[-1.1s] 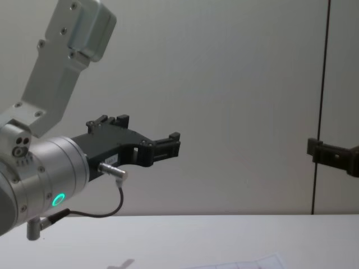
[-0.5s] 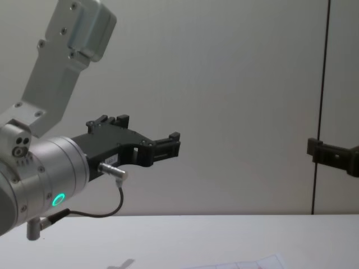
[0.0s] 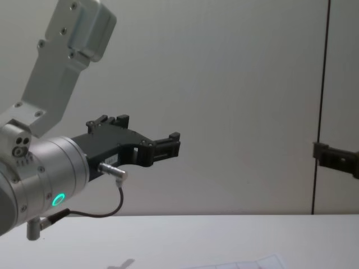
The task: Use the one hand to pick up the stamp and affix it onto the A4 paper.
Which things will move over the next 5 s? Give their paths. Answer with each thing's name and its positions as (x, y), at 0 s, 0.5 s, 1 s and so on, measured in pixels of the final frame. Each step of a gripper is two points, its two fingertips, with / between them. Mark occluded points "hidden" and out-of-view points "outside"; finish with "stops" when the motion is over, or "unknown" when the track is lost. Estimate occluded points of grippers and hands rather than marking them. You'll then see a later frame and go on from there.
wooden stamp: hidden hidden hidden hidden hidden hidden hidden hidden (353, 207) (336, 226) (307, 257)
right gripper: (317, 147)/(358, 133) outside outside outside outside outside outside outside (351, 206)/(358, 199) (333, 226)/(346, 219) (303, 261)/(324, 253)

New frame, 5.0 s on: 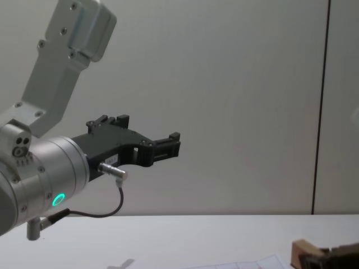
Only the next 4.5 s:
wooden stamp: (307, 257) hidden hidden hidden hidden (315, 247) hidden hidden hidden hidden
white paper with printed grid: (250, 265) (250, 265) (248, 265) (245, 264) (241, 264) (238, 263) stops
right gripper: (303, 261)/(324, 253) outside outside outside outside (311, 250)/(332, 244) outside outside outside outside

